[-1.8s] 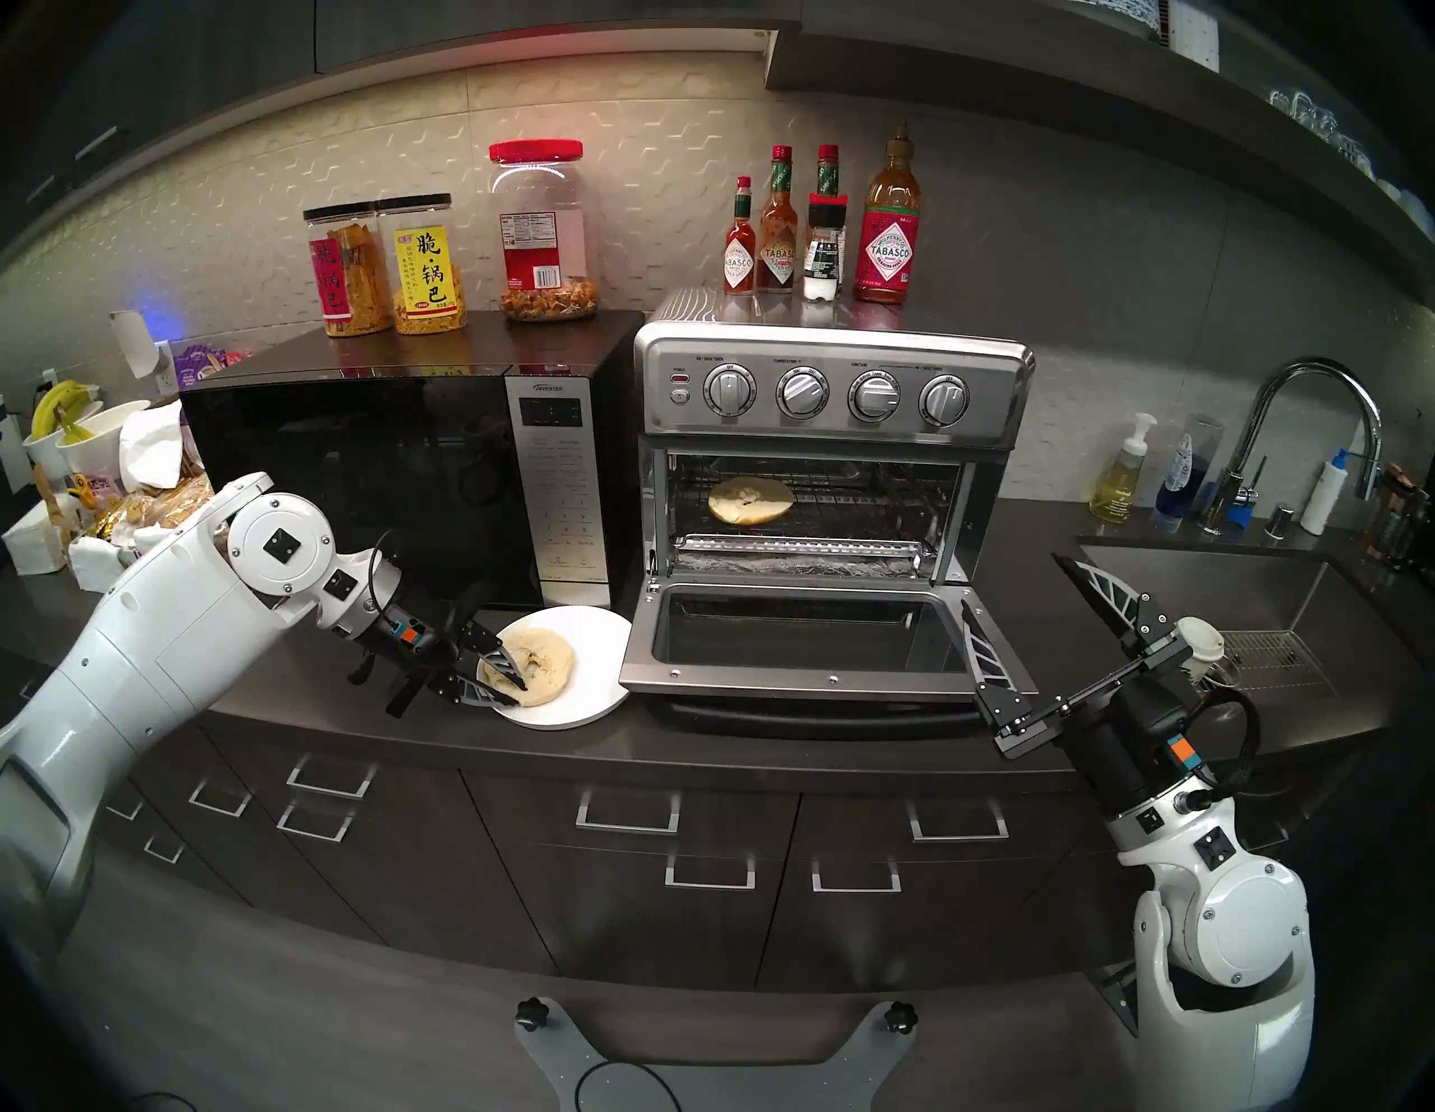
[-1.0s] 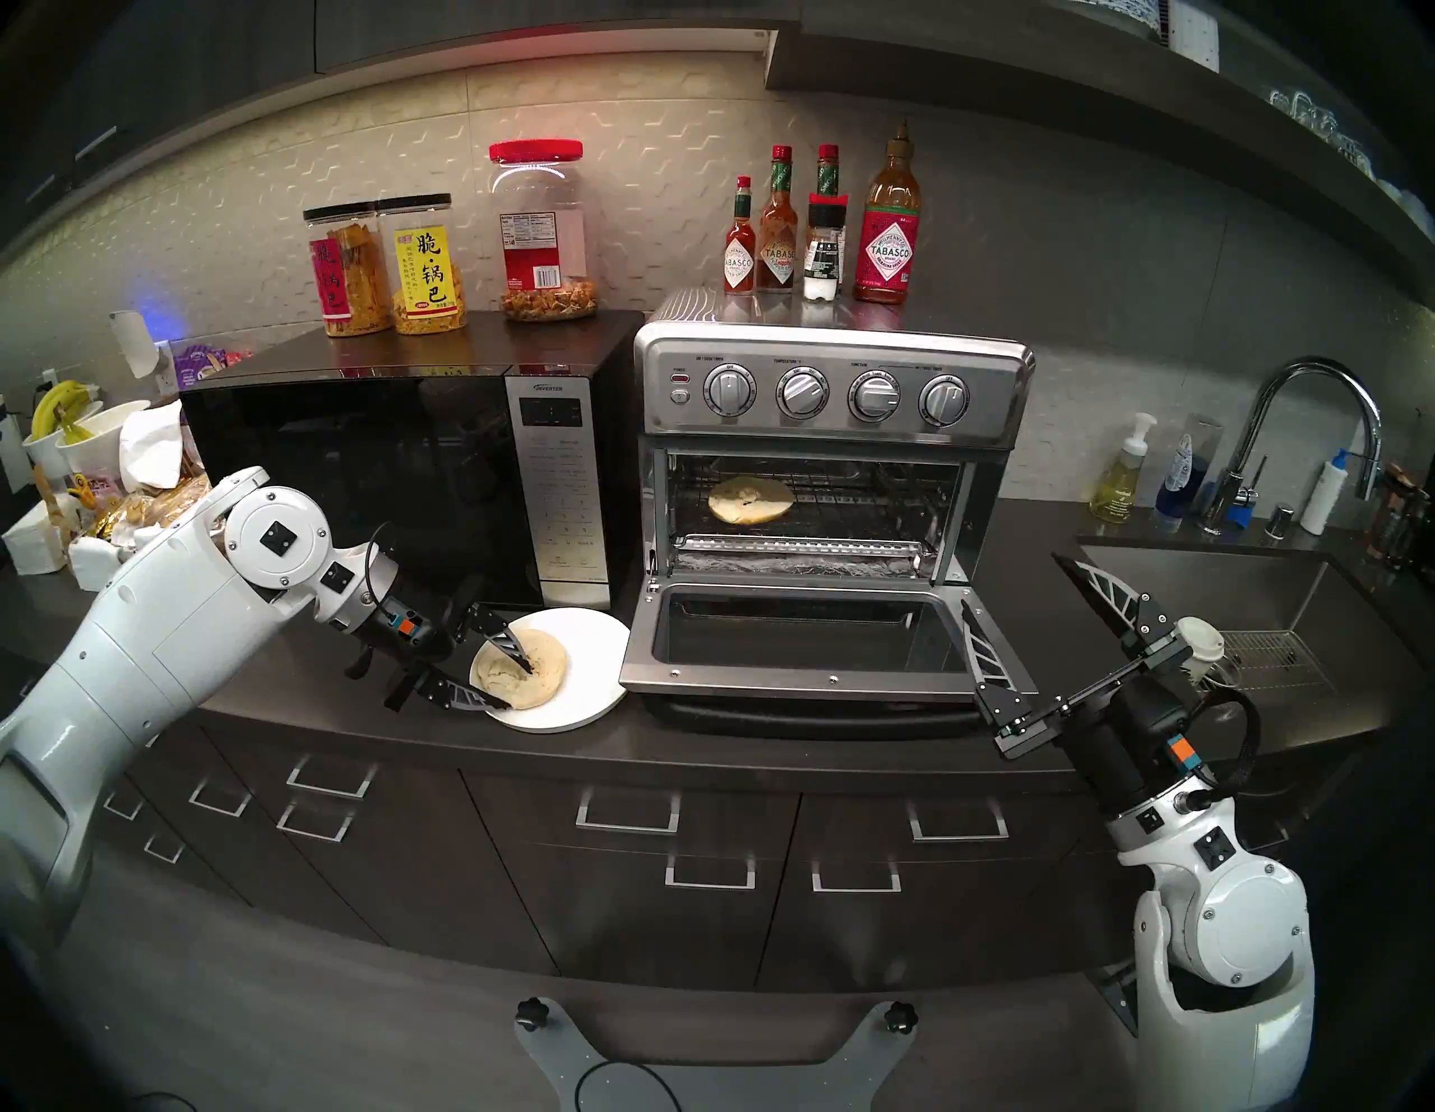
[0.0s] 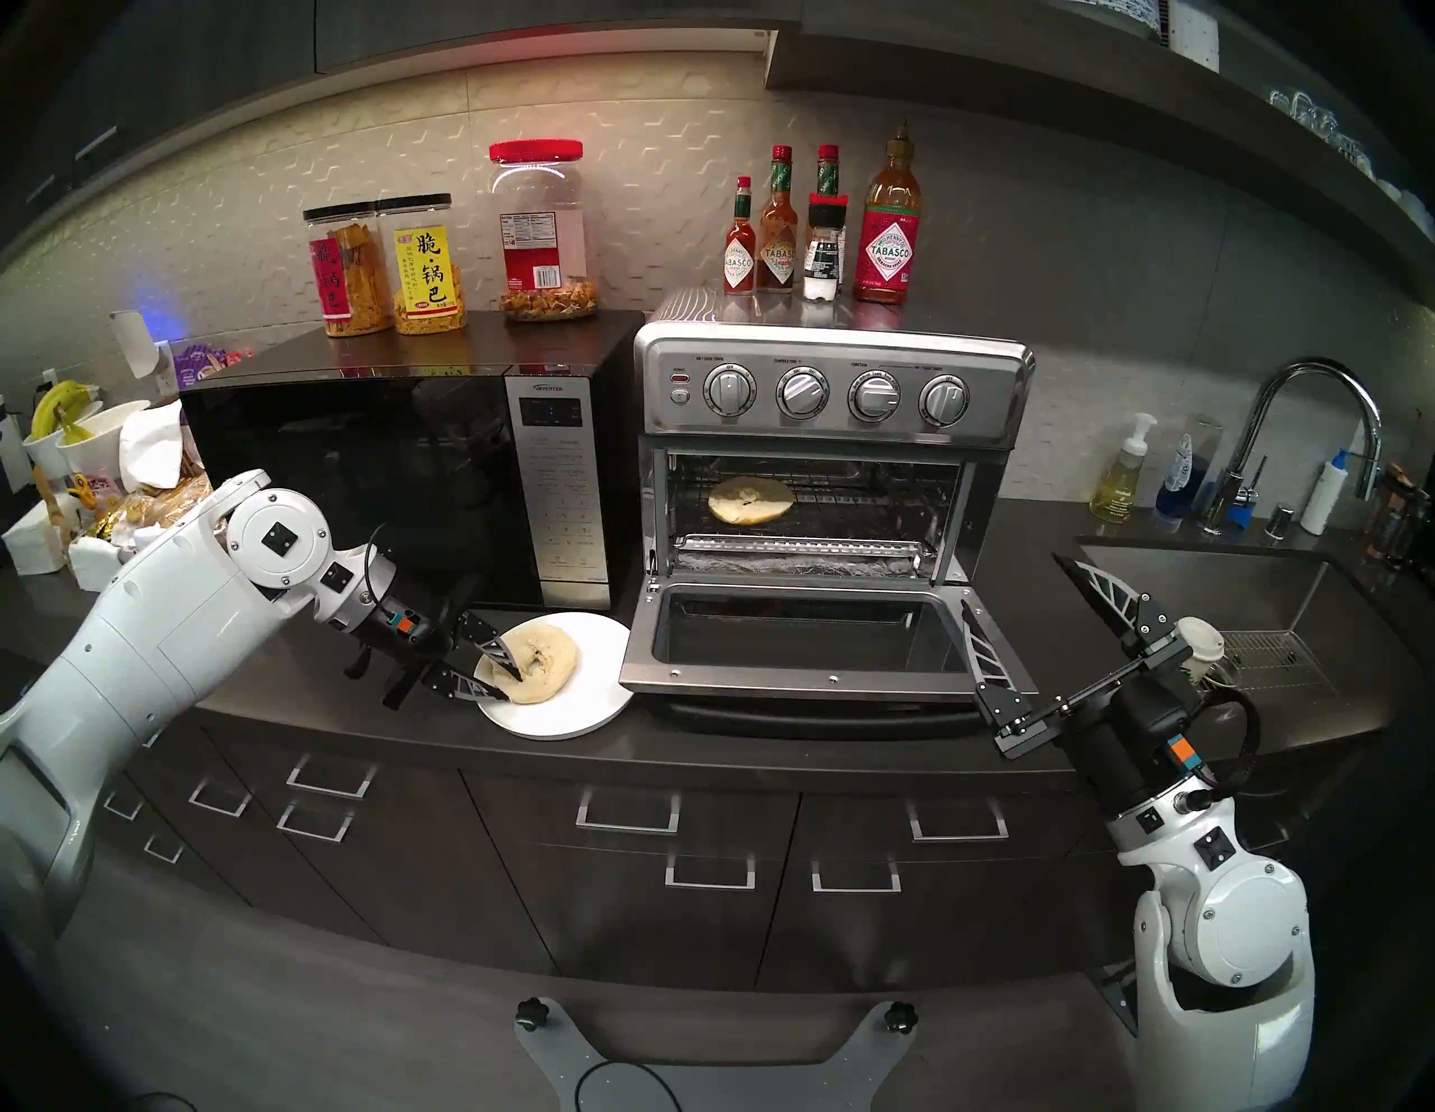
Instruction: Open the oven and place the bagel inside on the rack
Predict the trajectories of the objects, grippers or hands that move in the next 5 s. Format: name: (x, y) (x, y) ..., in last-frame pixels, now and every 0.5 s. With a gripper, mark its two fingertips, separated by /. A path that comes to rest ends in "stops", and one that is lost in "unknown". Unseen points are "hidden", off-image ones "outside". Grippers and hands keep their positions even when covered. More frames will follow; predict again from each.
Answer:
bagel half: (529, 664) (538, 661) (538, 657) (525, 639) (513, 608) (543, 563) (601, 538) (626, 531) (666, 560) (709, 563) (736, 559)
robot's left gripper: (527, 665)/(500, 706) (526, 673)/(511, 695) (512, 671)/(509, 676) (505, 646)/(503, 650) (491, 610)/(490, 614) (525, 567)/(523, 571) (580, 546)/(579, 550) (610, 545)/(609, 549) (657, 571)/(655, 574) (701, 571)/(699, 574) (740, 564)/(738, 567)

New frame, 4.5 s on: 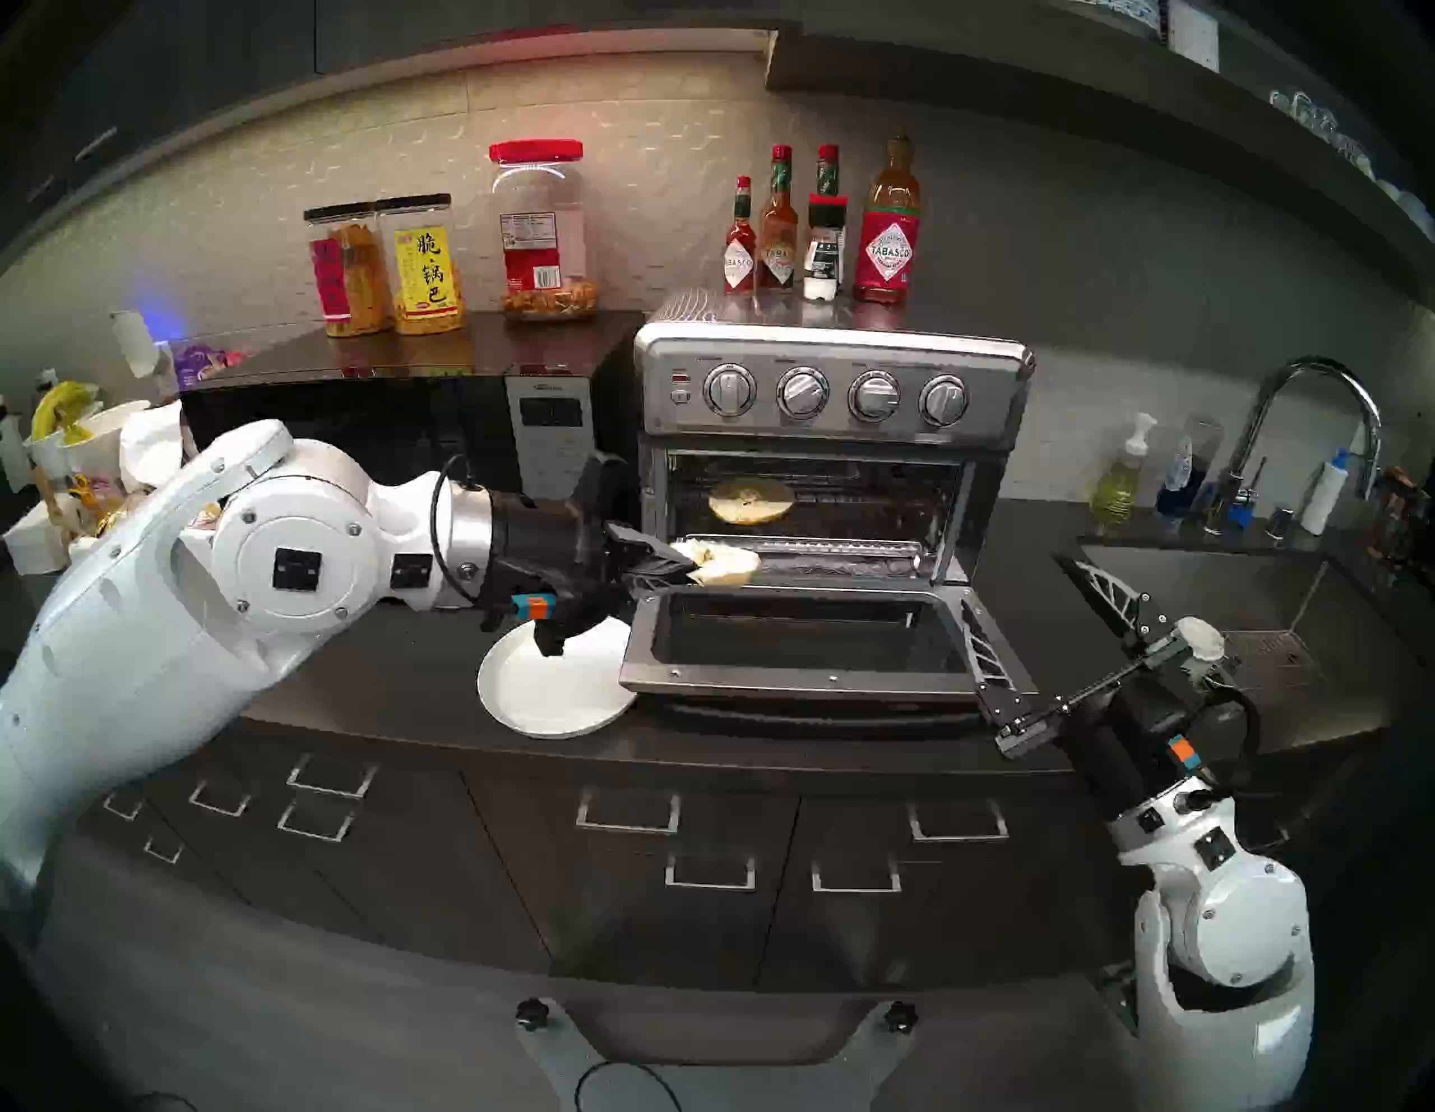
bagel half: (709, 563) (736, 559) (764, 556) (788, 542) (817, 538) (834, 533) (838, 528) stops
robot's left gripper: (701, 571)/(699, 574) (740, 564)/(738, 567) (770, 561)/(768, 564) (782, 540)/(781, 543) (815, 537)/(814, 540) (833, 527)/(831, 530) (836, 532)/(835, 534) (833, 534)/(832, 537) (850, 530)/(844, 546) (863, 513)/(842, 564) (855, 537)/(850, 550)

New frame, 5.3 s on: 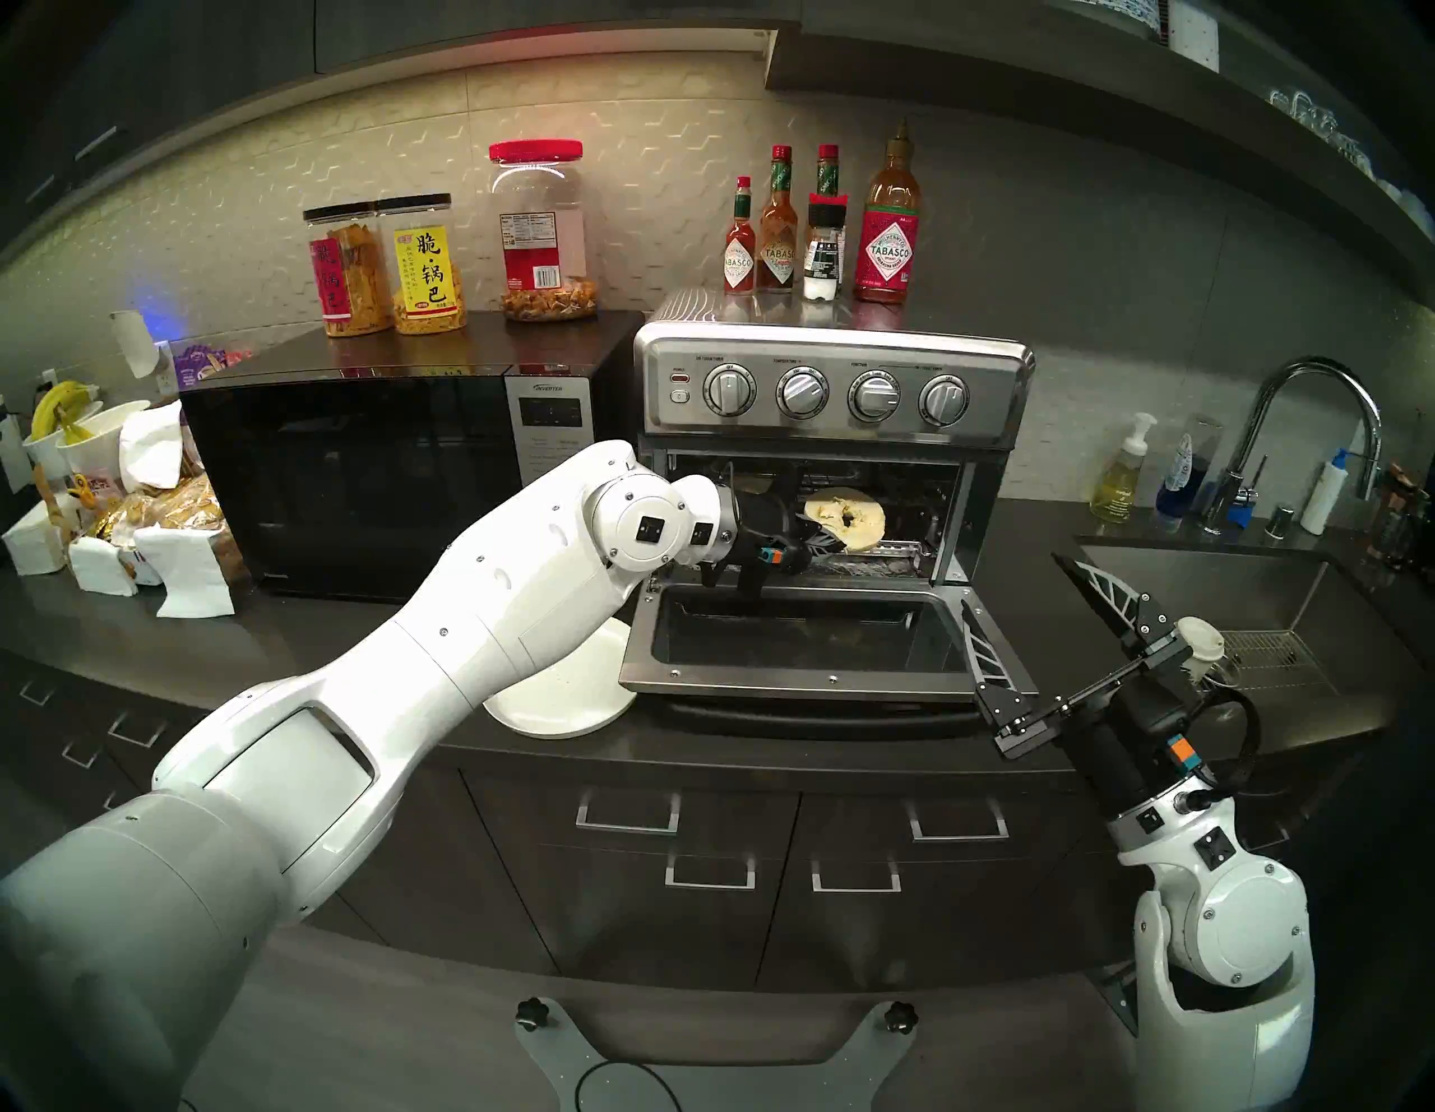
robot's left gripper: (842, 542)/(841, 545) (830, 525)/(829, 527) (818, 517)/(817, 519) (824, 499)/(812, 533) (829, 506)/(825, 518) (791, 521)/(788, 533) (741, 557)/(739, 571) (686, 568)/(681, 646) (630, 571)/(643, 652) (572, 553)/(608, 631) (479, 489)/(547, 553)

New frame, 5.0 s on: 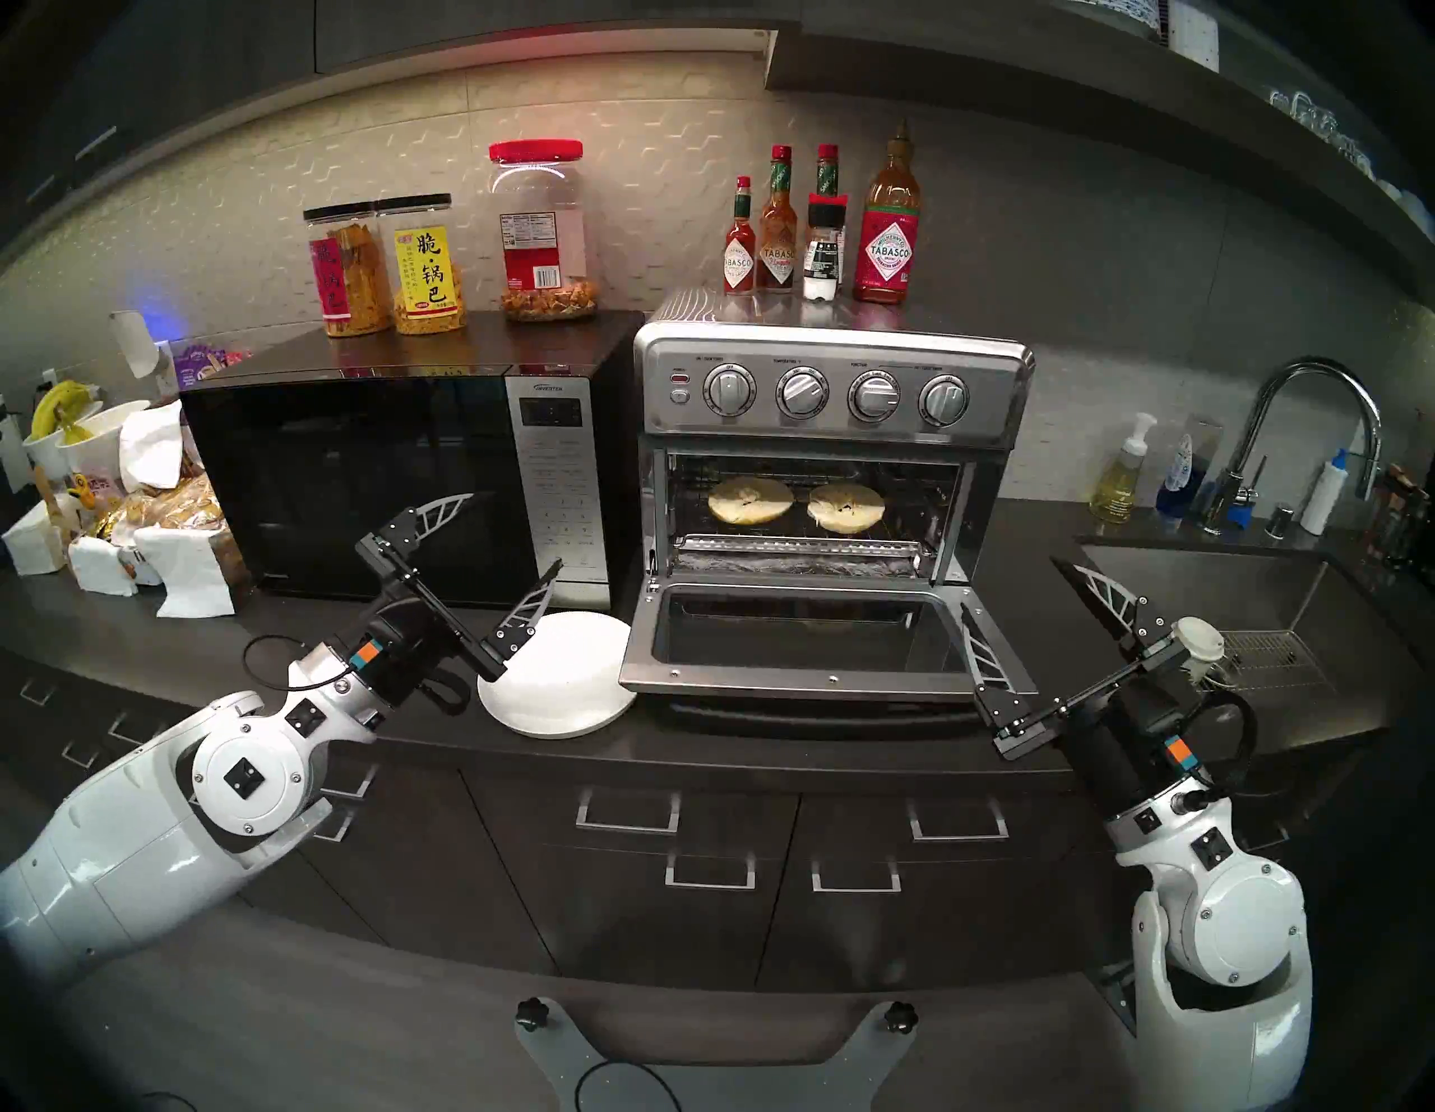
robot's left gripper: (479, 489)/(547, 553) (348, 476)/(443, 510) (232, 502)/(337, 520) (180, 535)/(291, 552) (175, 550)/(285, 566) stops
robot's right gripper: (1055, 567)/(966, 613) (1055, 566)/(966, 612) (1056, 564)/(966, 611) (1057, 563)/(967, 610) (1057, 563)/(967, 610) (1057, 563)/(967, 610) (1033, 561)/(950, 618) (1024, 559)/(945, 621) (1015, 564)/(940, 627) (1016, 559)/(941, 622) (997, 567)/(928, 635)

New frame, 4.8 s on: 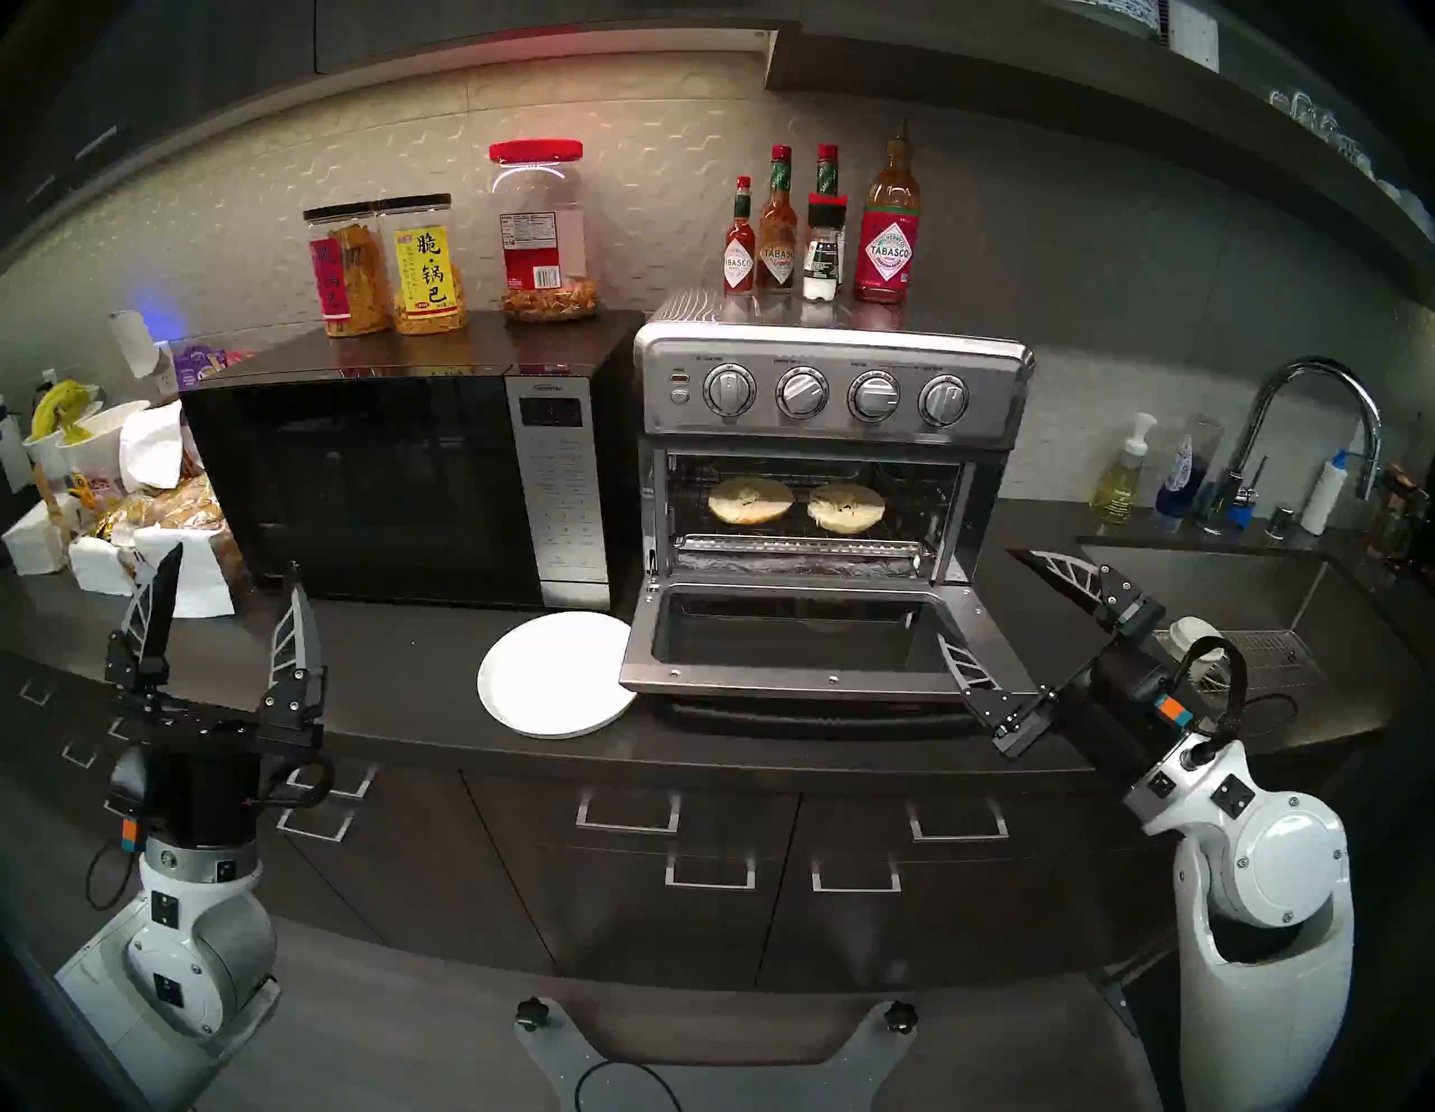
robot's right gripper: (1011, 557)/(937, 623) (978, 572)/(918, 644) (970, 571)/(914, 645) (943, 580)/(898, 657) (923, 602)/(909, 631) (906, 623)/(905, 626) (925, 575)/(890, 660) (939, 573)/(899, 654) (939, 582)/(898, 658) (919, 579)/(888, 668) (902, 582)/(883, 677)

